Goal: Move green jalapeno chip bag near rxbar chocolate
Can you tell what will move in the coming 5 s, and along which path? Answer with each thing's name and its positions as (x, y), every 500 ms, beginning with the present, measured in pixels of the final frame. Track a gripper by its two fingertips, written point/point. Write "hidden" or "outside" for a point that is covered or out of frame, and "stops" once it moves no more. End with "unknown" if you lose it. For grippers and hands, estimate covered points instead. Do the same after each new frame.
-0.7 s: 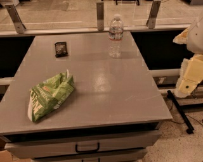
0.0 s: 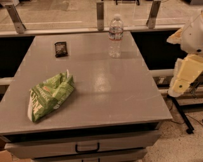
green jalapeno chip bag: (51, 95) (51, 95) (51, 95) (51, 95) (49, 97) (47, 100) (54, 91) (70, 75) (78, 70) (79, 67) (81, 60)
robot gripper with yellow fingers: (173, 94)/(167, 41) (141, 101)/(135, 49) (110, 107)/(103, 56) (83, 112)/(77, 63) (69, 110)/(66, 68) (59, 105)/(58, 75) (65, 90)/(65, 76) (80, 73)/(81, 68) (87, 67)/(88, 62) (87, 65)/(88, 59) (89, 58)/(89, 53)

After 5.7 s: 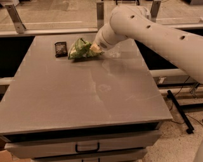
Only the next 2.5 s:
robot gripper with yellow fingers: (91, 49)/(91, 46) (87, 54)/(89, 45) (80, 61)/(88, 42) (77, 67)/(89, 38) (83, 68)/(97, 35) (90, 69)/(105, 32)

